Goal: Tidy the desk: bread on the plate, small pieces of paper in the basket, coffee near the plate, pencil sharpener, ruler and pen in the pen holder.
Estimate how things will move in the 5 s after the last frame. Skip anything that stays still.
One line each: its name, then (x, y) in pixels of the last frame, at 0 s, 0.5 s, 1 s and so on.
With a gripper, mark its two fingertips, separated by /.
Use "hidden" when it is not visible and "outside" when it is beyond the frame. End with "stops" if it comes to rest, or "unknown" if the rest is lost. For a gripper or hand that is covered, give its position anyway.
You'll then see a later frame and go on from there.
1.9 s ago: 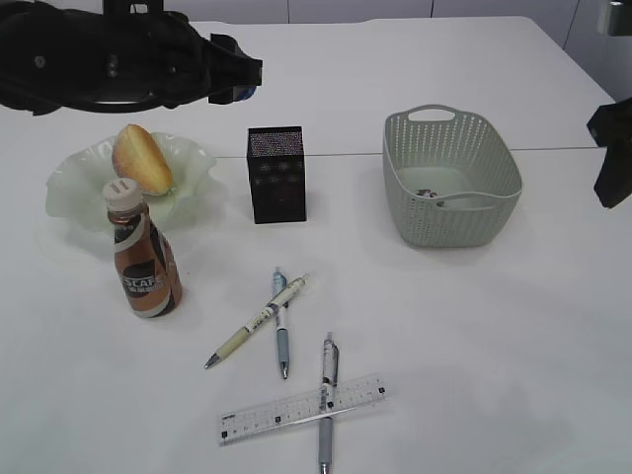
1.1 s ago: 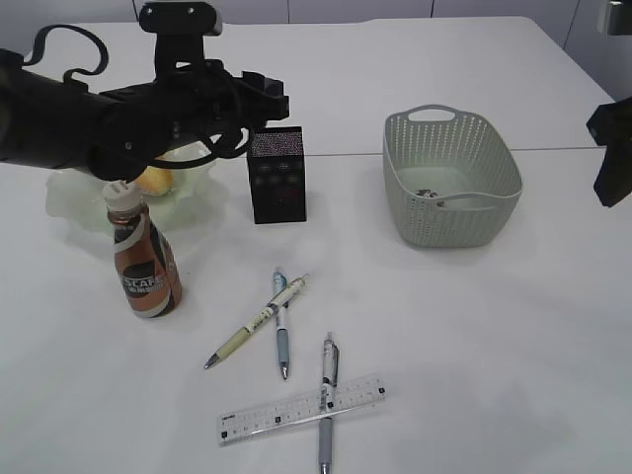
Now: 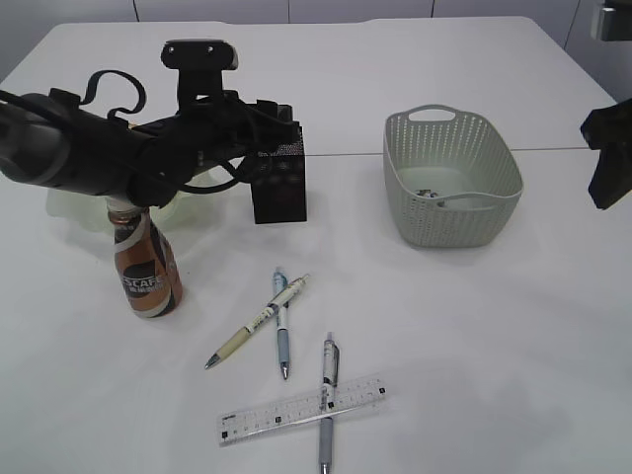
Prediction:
robot's left gripper: (262, 116)/(288, 117) (259, 115)/(289, 116) (223, 83)/(254, 84) (75, 104)/(116, 111) outside outside outside outside outside stops
robot's right gripper: (604, 198)/outside (604, 198)/outside (616, 207)/outside (616, 191)/outside (597, 181)/outside (533, 197)/(573, 193) (360, 251)/(371, 213) (302, 379)/(300, 336) (286, 414)/(283, 372) (278, 413)/(274, 375) (293, 414)/(287, 377)

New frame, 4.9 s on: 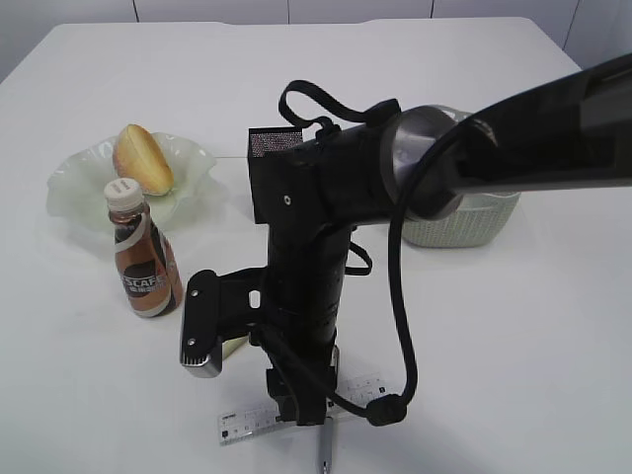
clear plastic ruler: (302, 410) (302, 410) (302, 410) (303, 408) (303, 406) (303, 331) (303, 255) (305, 162) (303, 72) (281, 68) (272, 64)
robot's right gripper: (292, 415)/(286, 377) (294, 415)/(288, 377) (294, 432)/(288, 394) (297, 433)/(290, 396) (296, 428)/(290, 397) (294, 416)/(289, 389) (288, 277)/(290, 253) (277, 173)/(284, 154) (291, 62)/(304, 53) (272, 62)/(283, 53) (265, 60)/(275, 50)

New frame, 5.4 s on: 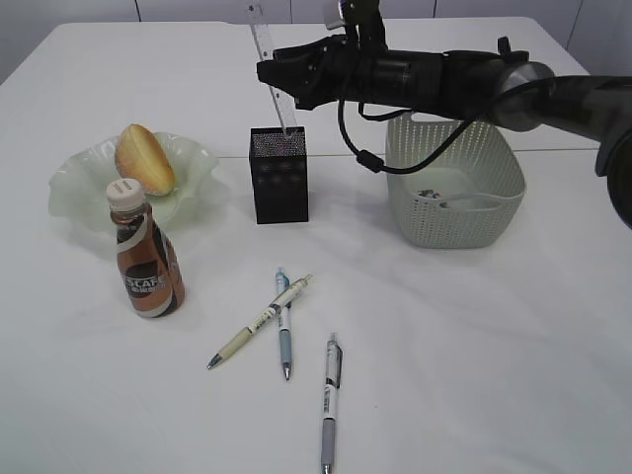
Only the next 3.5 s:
clear plastic ruler: (273, 78) (272, 94) (272, 148) (272, 161) stops
robot's right gripper: (267, 70)/(278, 61) (267, 88)/(278, 79) (265, 88)/(281, 78) (281, 68)/(301, 64) (277, 77)/(308, 72) (295, 117)/(331, 111) (366, 292)/(404, 277) (304, 243)/(345, 258)

